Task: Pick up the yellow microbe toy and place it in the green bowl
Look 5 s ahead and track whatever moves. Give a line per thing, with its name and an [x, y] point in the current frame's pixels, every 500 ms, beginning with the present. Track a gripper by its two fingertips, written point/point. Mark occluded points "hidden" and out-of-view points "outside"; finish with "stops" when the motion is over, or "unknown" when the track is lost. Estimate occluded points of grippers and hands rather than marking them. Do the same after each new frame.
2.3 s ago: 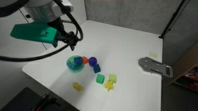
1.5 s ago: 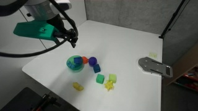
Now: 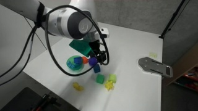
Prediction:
yellow spiky microbe toy: [109, 85] [109, 85] [109, 85] [109, 85] [109, 85] [109, 85] [109, 85] [109, 86] [110, 84] [109, 78] [105, 71]
lime green cube: [112, 78] [112, 78] [112, 78] hidden hidden hidden hidden hidden hidden [113, 74] [112, 76]
gripper: [102, 64]/[92, 58] [108, 71]/[99, 64] [113, 80]/[105, 72] [115, 85]/[106, 76] [115, 85]/[107, 77] [113, 88]/[106, 79] [113, 86]/[106, 78] [114, 89]/[107, 81] [113, 89]/[108, 84] [111, 82]/[108, 79] [108, 73]/[105, 71]

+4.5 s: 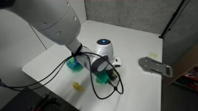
yellow spiky microbe toy: [109, 77] [105, 70] [98, 67] [90, 65] [88, 64] [85, 63] [77, 61] [72, 61] [72, 63] [73, 64] [74, 64]
gripper: [111, 81]/[108, 79] [107, 72]/[104, 71] [100, 70]/[97, 68] [90, 68]/[88, 66] [89, 68]/[86, 67] [87, 66]/[84, 65] [77, 61]/[74, 60] [73, 63]/[70, 63] [74, 65]/[70, 64] [77, 61]/[68, 61] [80, 58]/[70, 56]

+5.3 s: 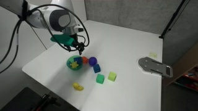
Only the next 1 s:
gripper: [80, 55]/[71, 52] [81, 47]/[71, 43] [78, 40]/[67, 36]

